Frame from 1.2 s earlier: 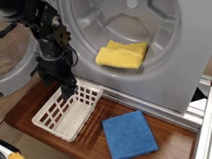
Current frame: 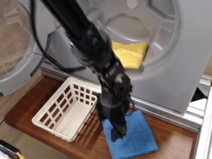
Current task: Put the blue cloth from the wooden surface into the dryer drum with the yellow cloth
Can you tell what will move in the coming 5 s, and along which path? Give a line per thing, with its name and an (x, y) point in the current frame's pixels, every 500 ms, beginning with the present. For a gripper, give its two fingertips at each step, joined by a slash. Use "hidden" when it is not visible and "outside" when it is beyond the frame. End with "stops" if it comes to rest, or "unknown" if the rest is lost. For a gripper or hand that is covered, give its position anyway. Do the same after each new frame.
blue cloth: (130, 135) (131, 135) (133, 134) (131, 125) (127, 101) (124, 64) (124, 44) (125, 40) (130, 39) (131, 45) (129, 55)
yellow cloth: (122, 55) (122, 55) (122, 55) (122, 55) (122, 55) (122, 52) (121, 49) (122, 50) (124, 50) (126, 50) (126, 49)
black robot gripper: (113, 141)/(101, 120) (118, 147)/(108, 131) (121, 146)/(116, 138) (118, 135)/(115, 132) (113, 107)/(110, 105) (108, 71)/(106, 68) (108, 51)/(105, 49) (110, 46)/(108, 44) (116, 46)/(113, 42) (121, 48)/(113, 39) (124, 51)/(110, 35)

